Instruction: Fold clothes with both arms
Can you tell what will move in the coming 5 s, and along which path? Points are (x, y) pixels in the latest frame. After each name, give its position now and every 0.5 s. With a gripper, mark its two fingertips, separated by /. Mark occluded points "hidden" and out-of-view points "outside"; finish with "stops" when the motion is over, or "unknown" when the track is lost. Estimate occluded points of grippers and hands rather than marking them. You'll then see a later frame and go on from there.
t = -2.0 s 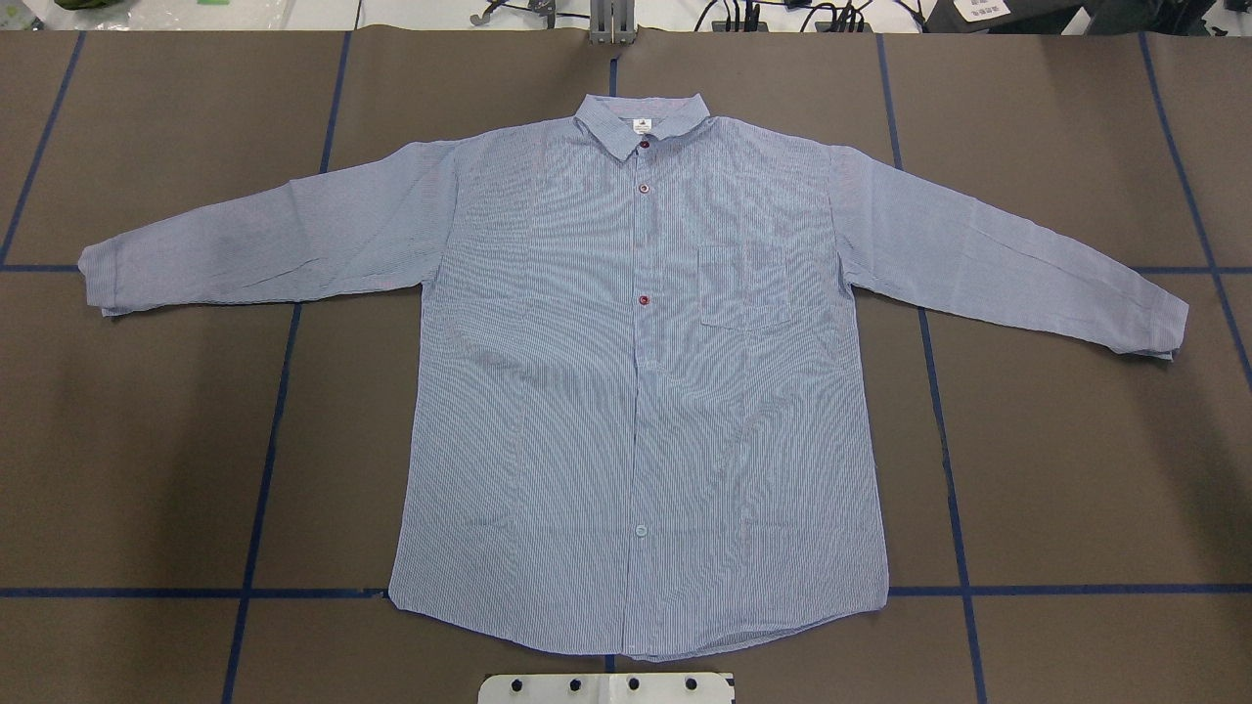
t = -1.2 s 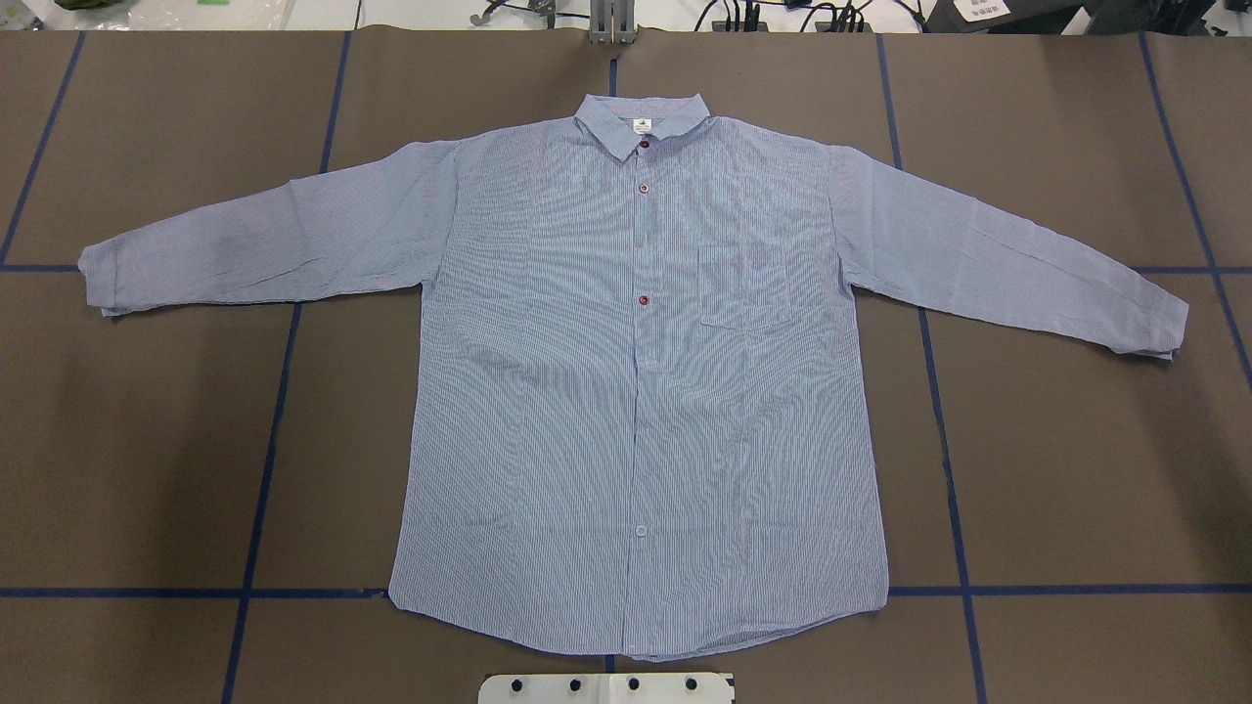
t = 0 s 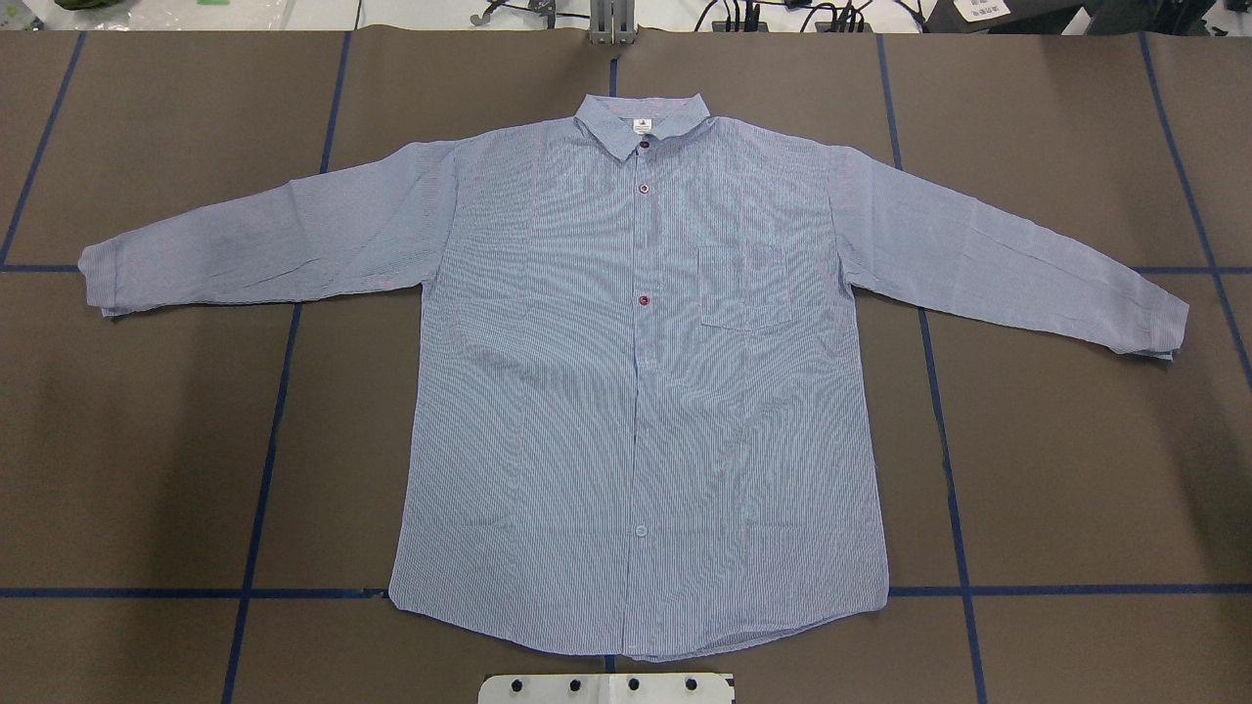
light blue striped shirt: (638, 356) (638, 356) (638, 356) (638, 356) (638, 356) (638, 356) (638, 356) (627, 356) (611, 356) (599, 359) (596, 360)
robot's right gripper: outside (1225, 286)/outside (1170, 289)/(1232, 311) (1144, 315)/(1202, 339) (1137, 325)/(1189, 347) (1159, 345)/(1169, 349) (1147, 323)/(1147, 323) (989, 223)/(990, 223) (762, 174)/(762, 174) (591, 162)/(591, 163) (544, 177)/(545, 177)

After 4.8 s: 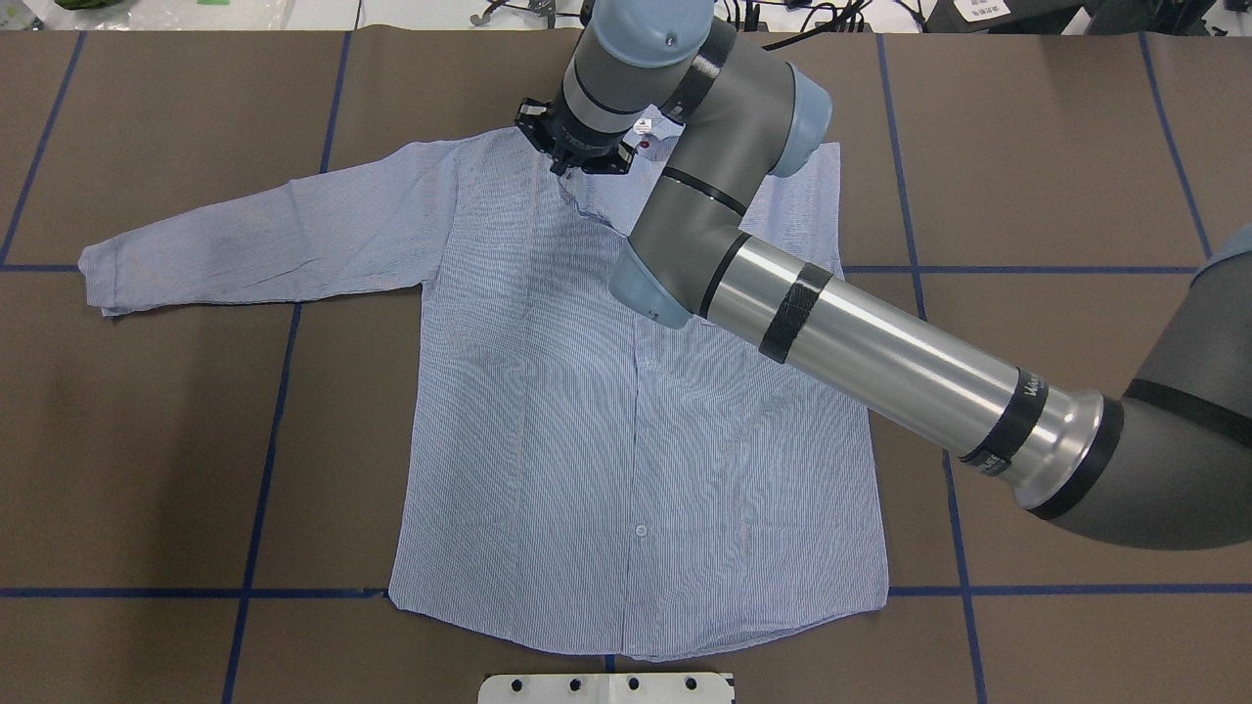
robot's left gripper: outside outside outside outside outside outside/(34, 253) (46, 300)/(92, 294) (70, 306)/(108, 301) (85, 297)/(118, 293) (99, 296)/(108, 295) (159, 236)/(159, 236)
robot's right gripper: (557, 168)/(557, 168) (536, 182)/(537, 182) (520, 197)/(520, 197) (485, 214)/(524, 228) (506, 200)/(575, 228) (675, 175)/(740, 202) (787, 162)/(850, 185) (807, 165)/(870, 187) (816, 168)/(879, 190) (814, 175)/(877, 196) (828, 171)/(891, 193)

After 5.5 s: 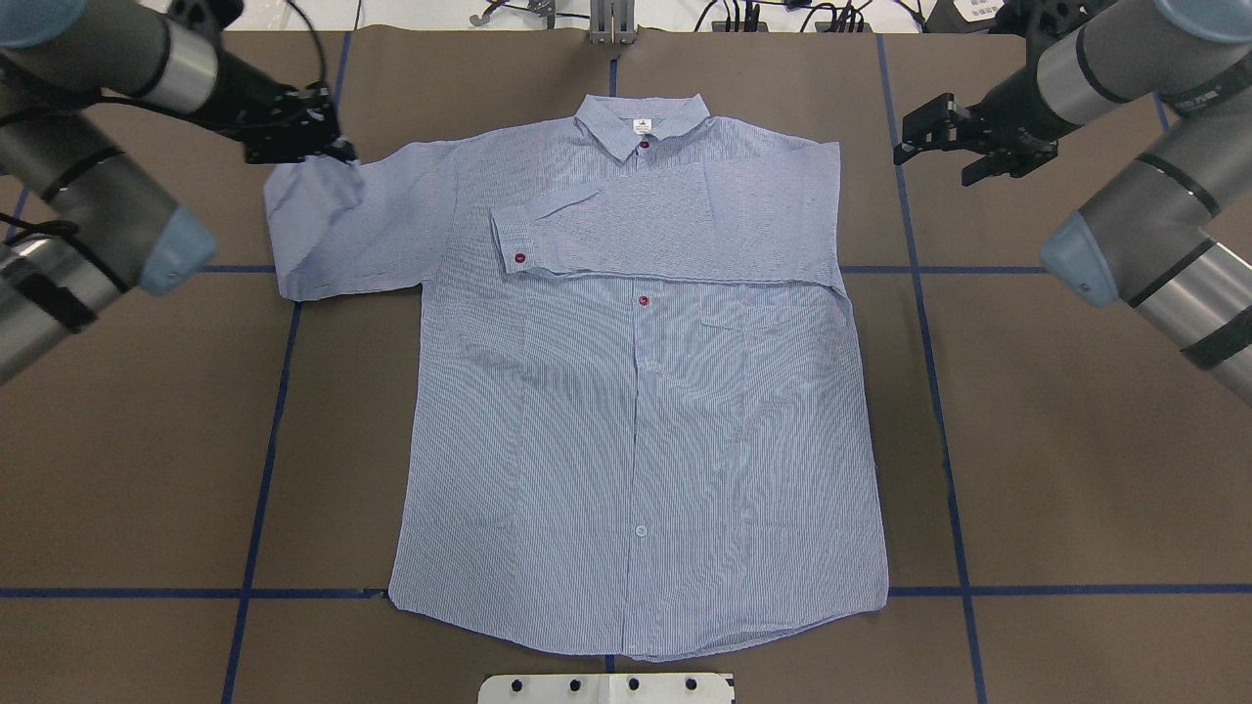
light blue striped shirt: (618, 370) (635, 378) stops
robot's left gripper: (350, 160)/(351, 160) (593, 153)/(594, 153) (705, 183)/(705, 183) (736, 229)/(736, 228) (752, 246)/(758, 242) (727, 263)/(779, 233) (592, 294)/(647, 270) (467, 291)/(523, 272) (439, 291)/(496, 271) (429, 299)/(485, 279) (429, 302)/(485, 282)
robot's right gripper: (896, 159)/(959, 178) (944, 153)/(1007, 169) (949, 155)/(1012, 171) (953, 159)/(1015, 174) (956, 165)/(1018, 180) (934, 175)/(996, 191) (846, 249)/(910, 275) (836, 418)/(899, 462) (846, 538)/(914, 586) (852, 567)/(914, 611) (846, 574)/(904, 615)

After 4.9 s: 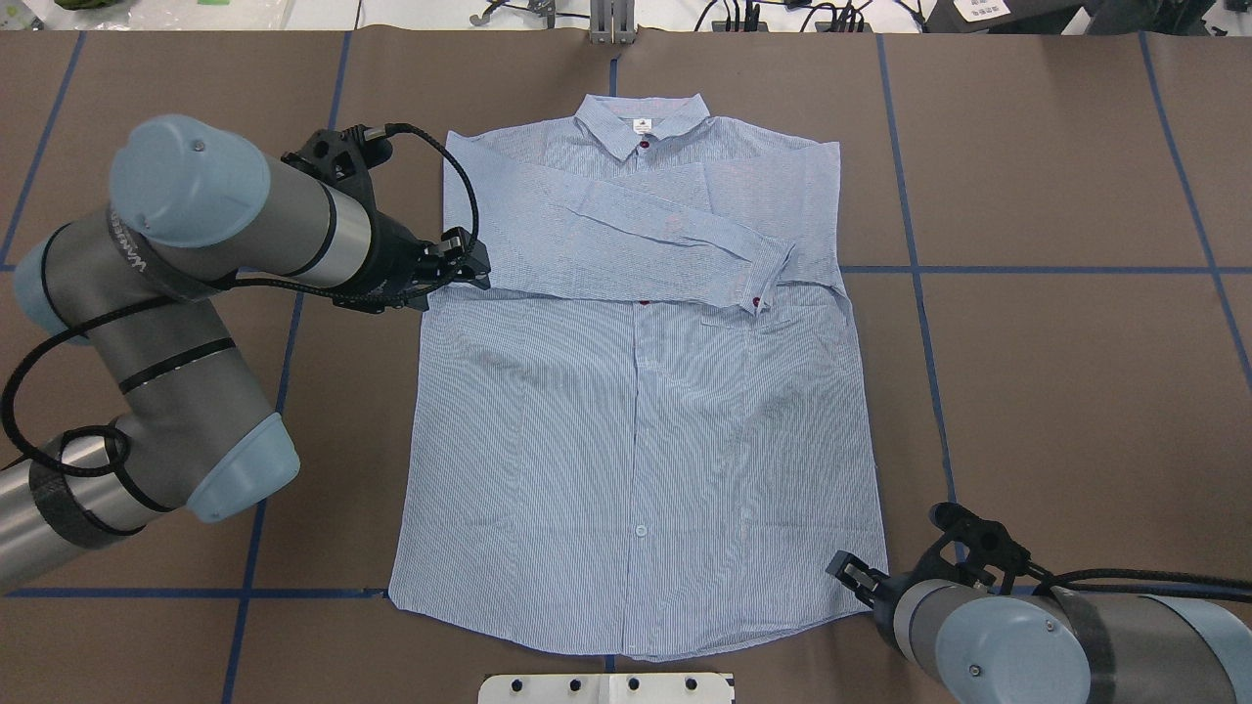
robot's left gripper: (429, 301)/(485, 282) (428, 302)/(485, 283) (429, 301)/(485, 281) (377, 331)/(433, 309) (363, 465)/(418, 439) (378, 561)/(431, 534) (373, 589)/(424, 562) (374, 599)/(423, 575) (374, 600)/(419, 578) (392, 591)/(405, 585) (406, 588)/(406, 588)
robot's right gripper: (848, 573)/(907, 614) (846, 578)/(896, 613) (875, 600)/(875, 601) stops

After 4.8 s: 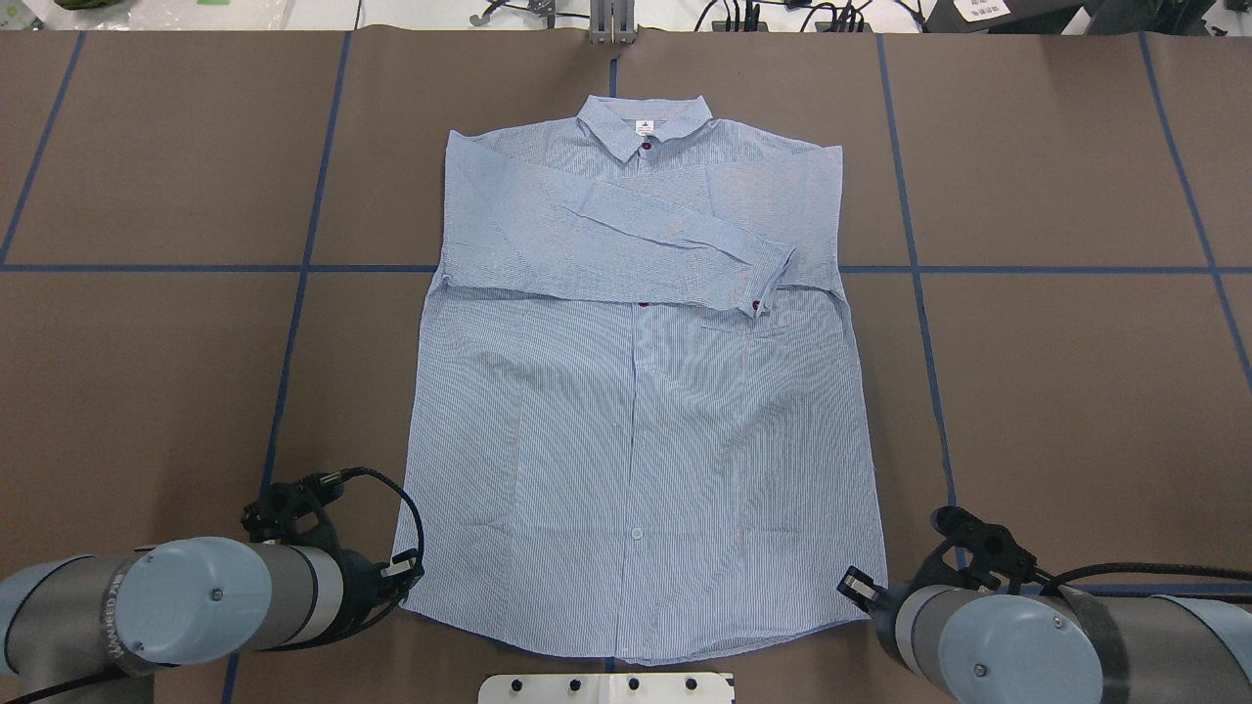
light blue striped shirt: (640, 385) (641, 387) (640, 377) (640, 336) (638, 296) (636, 270) (634, 252) (635, 242) (637, 234) stops
robot's left gripper: (401, 588)/(402, 587) (402, 590)/(403, 590) (399, 564)/(400, 564) (388, 448)/(389, 448) (374, 374)/(374, 373) (393, 285)/(393, 285) (395, 210)/(396, 209) (415, 164)/(416, 164) (438, 133)/(438, 132) (428, 125)/(428, 124) (426, 125)/(426, 124)
robot's right gripper: (876, 608)/(877, 608) (880, 592)/(881, 593) (883, 538)/(884, 539) (883, 446)/(883, 447) (879, 379)/(880, 380) (859, 301)/(860, 302) (877, 210)/(877, 211) (863, 174)/(864, 174) (855, 163)/(856, 164) (836, 150)/(837, 151) (838, 150)/(838, 150)

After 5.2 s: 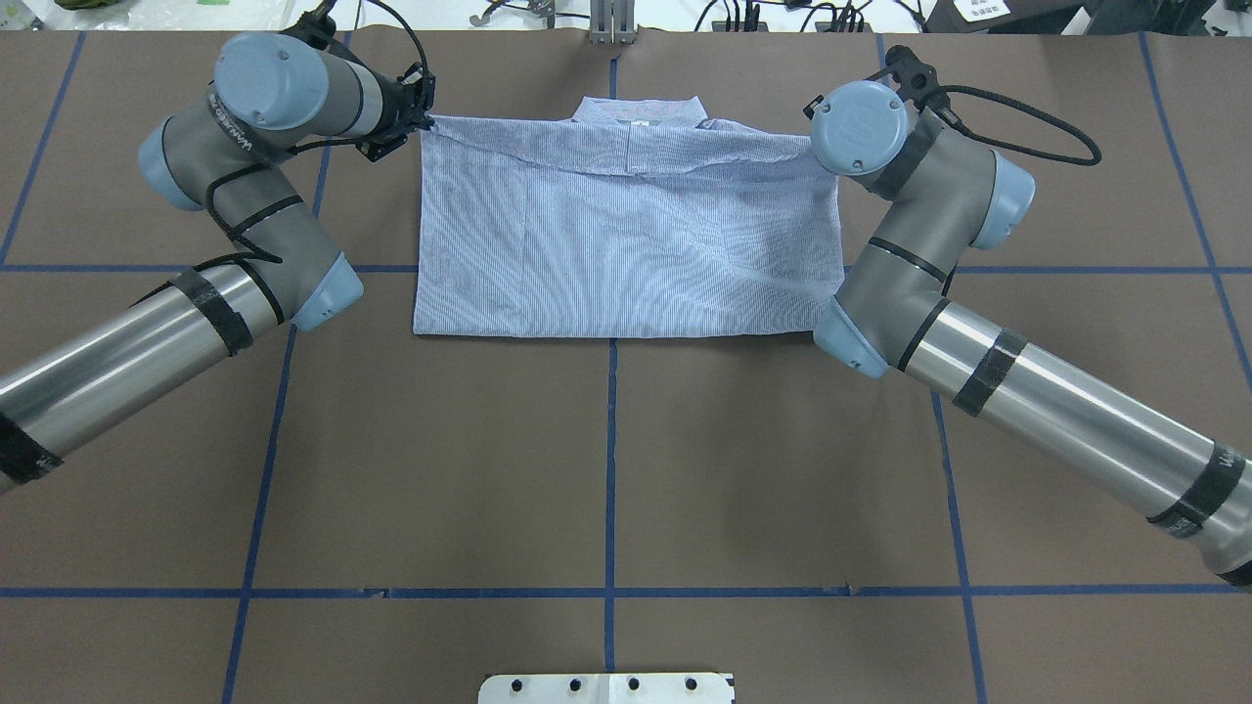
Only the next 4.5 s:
light blue striped shirt: (632, 227) (634, 229) (634, 229) (634, 229) (634, 229) (634, 229) (634, 229) (632, 230) (673, 297) (739, 403)
robot's left gripper: (427, 124)/(428, 123) (428, 125)/(433, 118) (417, 119)/(431, 99) (399, 122)/(415, 104) (392, 127)/(408, 109) (386, 131)/(402, 114) (384, 134)/(399, 117) (386, 131)/(401, 114) (401, 136)/(416, 119) (421, 184)/(436, 167)
robot's right gripper: (842, 149)/(842, 149) (840, 146)/(842, 148) (822, 131)/(841, 154) (830, 206)/(855, 234) (846, 273)/(875, 305) (838, 298)/(867, 329) (837, 306)/(857, 329) (841, 316)/(841, 317) (865, 434)/(865, 435) (870, 626)/(871, 627)

